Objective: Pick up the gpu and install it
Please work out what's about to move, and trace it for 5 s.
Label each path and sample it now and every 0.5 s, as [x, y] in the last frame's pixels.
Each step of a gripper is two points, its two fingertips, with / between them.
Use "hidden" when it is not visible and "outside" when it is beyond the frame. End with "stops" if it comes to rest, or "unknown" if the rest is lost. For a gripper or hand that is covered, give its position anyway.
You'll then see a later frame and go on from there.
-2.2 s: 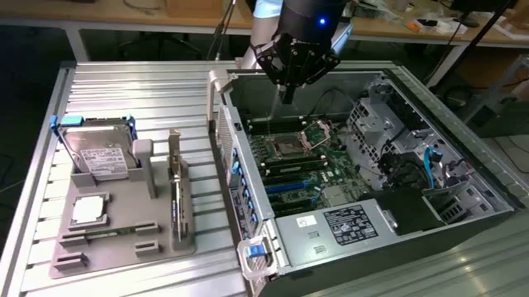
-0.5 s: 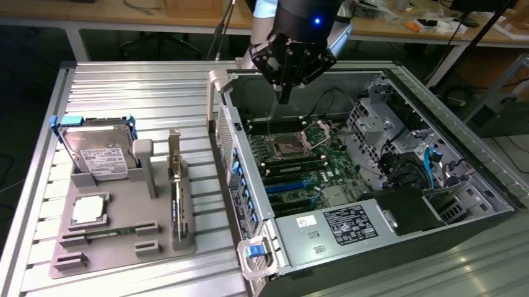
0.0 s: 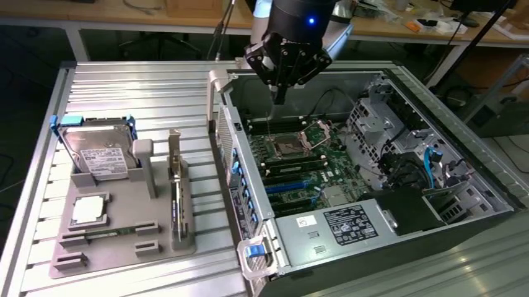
gripper: [277, 99]/[277, 99] [272, 100]/[272, 100] [268, 100]/[268, 100] [265, 100]/[265, 100] [263, 100]/[263, 100] [262, 100]/[261, 101] [260, 101]/[259, 101] [257, 101]/[257, 101] [255, 101]/[254, 101] [251, 101]/[251, 101] [247, 101]/[247, 102]

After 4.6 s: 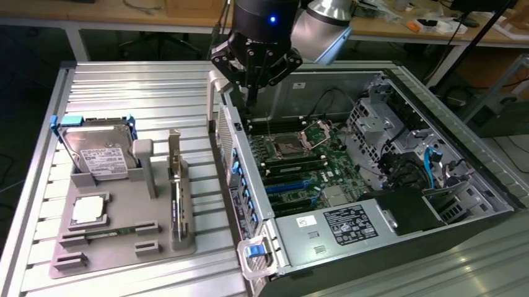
gripper: [250, 101]/[250, 101] [247, 102]/[246, 102] [243, 103]/[242, 103] [239, 105]/[238, 105] [234, 108]/[234, 108] [228, 111]/[228, 111] [224, 113]/[223, 113] [218, 115]/[218, 115] [212, 118]/[212, 118] [207, 120]/[207, 120] [201, 122]/[200, 122]

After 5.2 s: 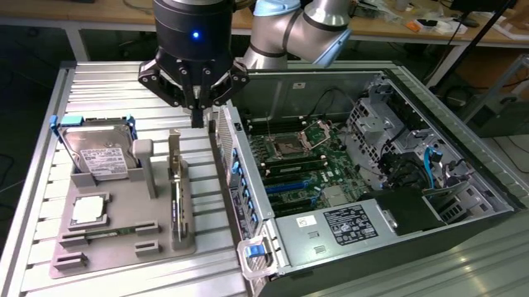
gripper: [198, 122]/[198, 122] [192, 124]/[192, 124] [184, 125]/[184, 125] [180, 126]/[179, 126] [180, 126]/[179, 126] [180, 126]/[179, 126] [182, 126]/[177, 126] [190, 125]/[168, 126] [196, 124]/[163, 126] stops

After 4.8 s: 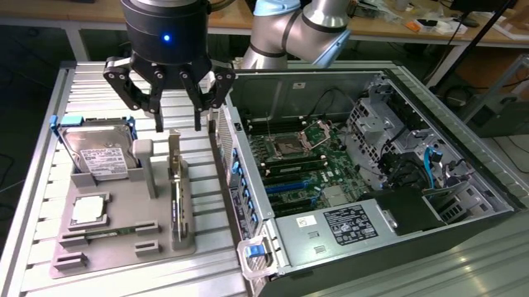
gripper: [196, 125]/[163, 126] [195, 128]/[162, 129] [194, 131]/[160, 133] [193, 133]/[159, 135] [193, 133]/[159, 135] [193, 134]/[159, 136] [193, 136]/[159, 138] [193, 139]/[160, 141] [193, 142]/[160, 144] [193, 144]/[161, 146] [194, 146]/[161, 148]

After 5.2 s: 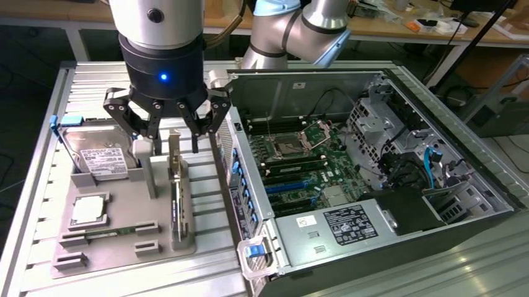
gripper: [194, 147]/[161, 149] [194, 149]/[161, 151] [194, 150]/[161, 152] [194, 152]/[162, 154] [194, 154]/[162, 156] [194, 156]/[162, 158] [194, 157]/[162, 159] [194, 158]/[162, 160] [194, 159]/[163, 161] [193, 161]/[162, 163] [191, 164]/[160, 166]

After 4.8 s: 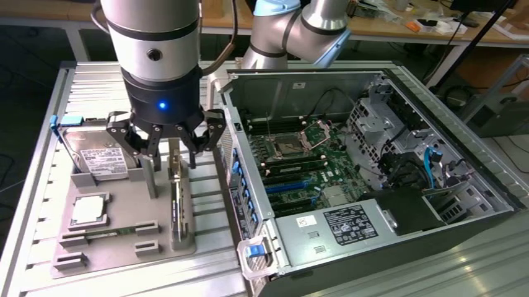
gripper: [192, 163]/[161, 165] [190, 165]/[159, 167] [189, 167]/[158, 169] [188, 168]/[157, 170] [187, 170]/[156, 173] [186, 173]/[156, 175] [185, 174]/[155, 177] [185, 175]/[155, 178] [185, 177]/[155, 180] [185, 180]/[155, 182] [185, 182]/[155, 185]

